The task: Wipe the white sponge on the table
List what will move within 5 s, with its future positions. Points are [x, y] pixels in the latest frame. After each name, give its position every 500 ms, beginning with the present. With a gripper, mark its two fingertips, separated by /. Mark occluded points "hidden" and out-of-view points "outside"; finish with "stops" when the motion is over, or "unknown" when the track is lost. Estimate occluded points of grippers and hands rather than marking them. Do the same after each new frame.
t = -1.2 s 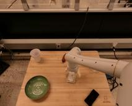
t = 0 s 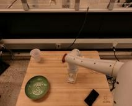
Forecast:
white sponge: [72, 78] [76, 78] [77, 75] [76, 73] [72, 74] [70, 77] [73, 78] [75, 75] [73, 72] [69, 73] [66, 77]
robot's right gripper: [73, 78]/[71, 78] [75, 78]/[74, 77] [78, 75]/[77, 75] [74, 72]/[73, 72] [69, 74]/[68, 73] [68, 78]/[67, 78] [72, 79]/[71, 79] [76, 75]/[75, 74] [72, 71]/[71, 71] [67, 73]/[66, 73] [65, 77]/[64, 77]

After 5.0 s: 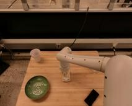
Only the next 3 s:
white sponge: [66, 77] [71, 79] [76, 76] [77, 73] [76, 74] [75, 75] [74, 77]
robot's right gripper: [65, 77]/[64, 77] [70, 78]/[69, 78] [75, 76]/[74, 76] [76, 72]/[75, 72] [74, 72]/[73, 72] [73, 75]/[73, 75] [73, 78]/[72, 78]

